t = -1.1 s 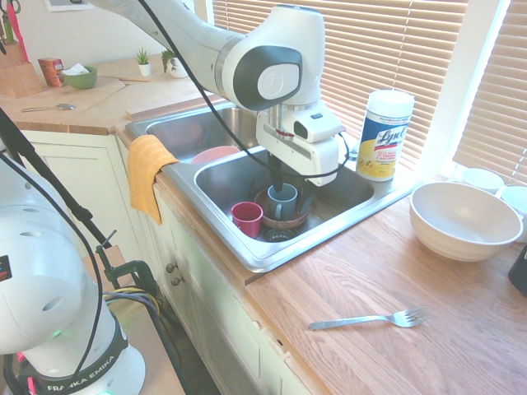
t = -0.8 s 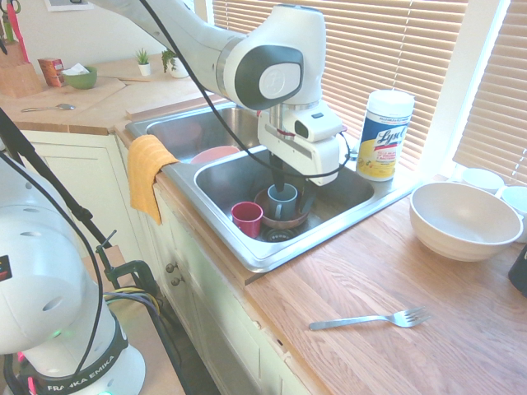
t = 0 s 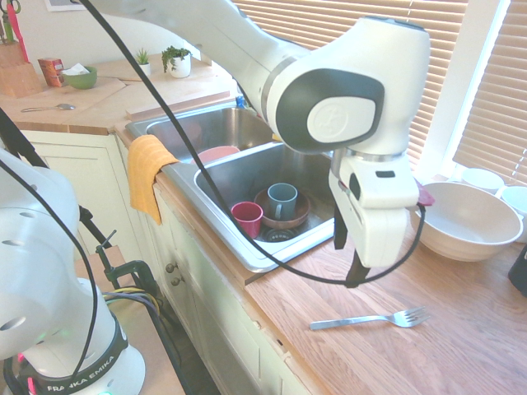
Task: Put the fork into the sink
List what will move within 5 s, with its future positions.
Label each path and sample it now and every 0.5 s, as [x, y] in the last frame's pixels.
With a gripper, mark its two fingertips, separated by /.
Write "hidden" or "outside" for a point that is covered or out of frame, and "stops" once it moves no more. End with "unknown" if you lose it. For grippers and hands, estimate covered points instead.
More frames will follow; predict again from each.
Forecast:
silver fork: [371, 319] [371, 319] [371, 319] [370, 314] [369, 309] [371, 300] [366, 235] [328, 178] [296, 195] [290, 220] [295, 234]
gripper: [351, 276]/[339, 242] [369, 317]/[352, 278] [372, 327]/[356, 286] [372, 324]/[358, 288] [369, 315]/[362, 297] [367, 305]/[366, 303] [381, 239]/[381, 239] [318, 163]/[318, 163] [300, 194]/[300, 194] [297, 217]/[297, 217] [295, 233]/[295, 233]

